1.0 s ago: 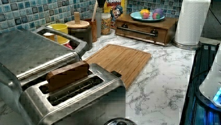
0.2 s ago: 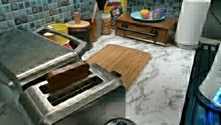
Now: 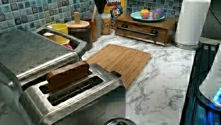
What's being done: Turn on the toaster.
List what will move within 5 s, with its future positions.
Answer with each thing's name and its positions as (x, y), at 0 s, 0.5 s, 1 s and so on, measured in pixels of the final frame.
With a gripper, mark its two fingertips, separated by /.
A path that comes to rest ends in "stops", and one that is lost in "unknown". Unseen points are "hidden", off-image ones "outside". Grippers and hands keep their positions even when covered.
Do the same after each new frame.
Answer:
brown toy toast slice: (68, 80) (68, 80) (68, 80) (68, 80) (68, 80) (68, 80) (68, 80) (68, 80) (69, 84) (69, 87) (69, 89)
black robot gripper: (99, 13)/(102, 13) (96, 23)/(99, 23) (98, 38)/(101, 38) (116, 48)/(120, 48) (115, 49)/(118, 49) (114, 55)/(117, 55) (113, 62)/(116, 62) (113, 70)/(116, 70) (114, 78)/(117, 78) (114, 82)/(117, 82) (113, 84)/(116, 84)

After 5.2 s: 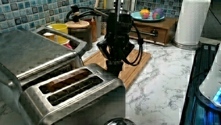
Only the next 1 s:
black robot gripper: (113, 85)/(116, 85) (113, 87)/(115, 87) (112, 89)/(115, 89)

